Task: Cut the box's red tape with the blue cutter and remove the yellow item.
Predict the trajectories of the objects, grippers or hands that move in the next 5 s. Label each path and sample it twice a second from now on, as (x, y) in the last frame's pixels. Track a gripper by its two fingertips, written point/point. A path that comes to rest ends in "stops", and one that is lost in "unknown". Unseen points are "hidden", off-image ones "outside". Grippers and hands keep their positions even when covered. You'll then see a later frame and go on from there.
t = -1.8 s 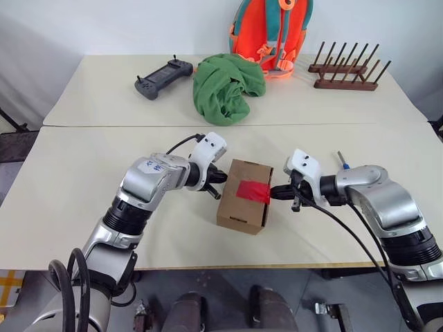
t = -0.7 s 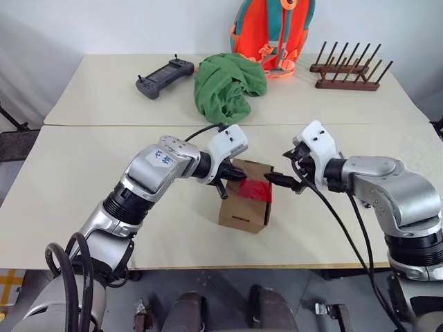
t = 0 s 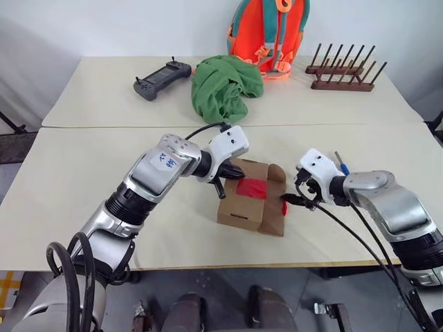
cardboard box with red tape: (252, 198) (252, 198) (252, 198) (246, 195) (240, 191) (250, 184) (273, 175) (286, 173) (287, 171) (282, 172) (279, 180)
left gripper: (245, 176)/(244, 174) (246, 176)/(245, 174) (246, 176)/(246, 174) (245, 174)/(244, 172) (244, 171)/(243, 169) (245, 170)/(245, 167) (249, 168)/(249, 166) (254, 169)/(253, 167) (253, 171)/(252, 169) (252, 164)/(251, 162) (252, 162)/(251, 160)
right gripper: (280, 197)/(295, 177) (272, 199)/(282, 187) (265, 201)/(270, 197) (257, 197)/(260, 195) (252, 194)/(253, 192) (264, 185)/(265, 183) (286, 167)/(287, 165) (295, 160)/(296, 158) (291, 154)/(292, 152) (285, 152)/(285, 150) (283, 159)/(284, 157)

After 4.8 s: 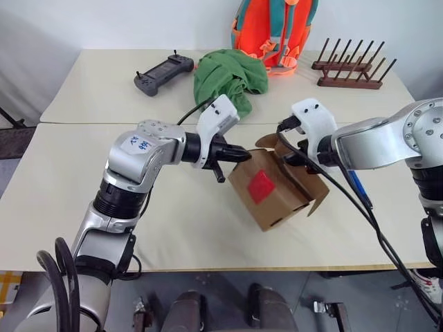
cardboard box with red tape: (278, 181) (279, 178) (280, 176) (283, 185) (287, 187) (288, 183) (289, 180) (288, 178) (283, 183) (282, 188) (289, 186)
yellow and white egg-shaped toy: hidden hidden (253, 185) (263, 186) (281, 185) (278, 183) (275, 182) (259, 186) (250, 190) (255, 192) (257, 194)
left gripper: (252, 157)/(251, 155) (251, 168)/(250, 166) (248, 177)/(248, 175) (231, 196)/(230, 194) (251, 176)/(251, 174) (263, 180)/(262, 178) (267, 180)/(266, 177) (245, 195)/(245, 192) (234, 204)/(233, 201) (235, 200)/(235, 197) (227, 185)/(221, 161)
right gripper: (282, 160)/(283, 158) (284, 158)/(284, 156) (289, 155)/(289, 153) (302, 165)/(302, 163) (294, 173)/(295, 171) (294, 166)/(295, 164) (296, 161)/(297, 159) (304, 155)/(305, 153) (304, 166)/(305, 164) (300, 181)/(300, 179) (314, 160)/(342, 153)

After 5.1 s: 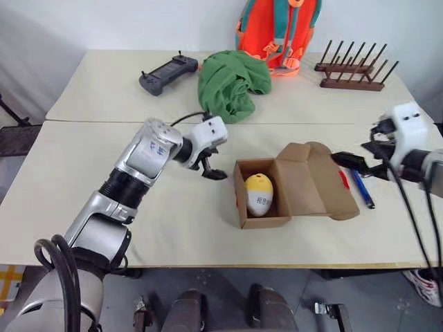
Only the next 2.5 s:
yellow and white egg-shaped toy: (259, 194) (261, 191) (263, 184) (257, 157) (212, 118) (163, 158)
left gripper: (228, 176)/(221, 151) (248, 192)/(250, 170) (265, 199)/(273, 179) (263, 163)/(265, 147) (218, 125)/(217, 110) (175, 167)/(170, 149)
right gripper: (330, 156)/(361, 145) (333, 184)/(362, 162) (337, 206)/(364, 175) (341, 199)/(369, 167) (339, 186)/(362, 152) (327, 185)/(342, 152)

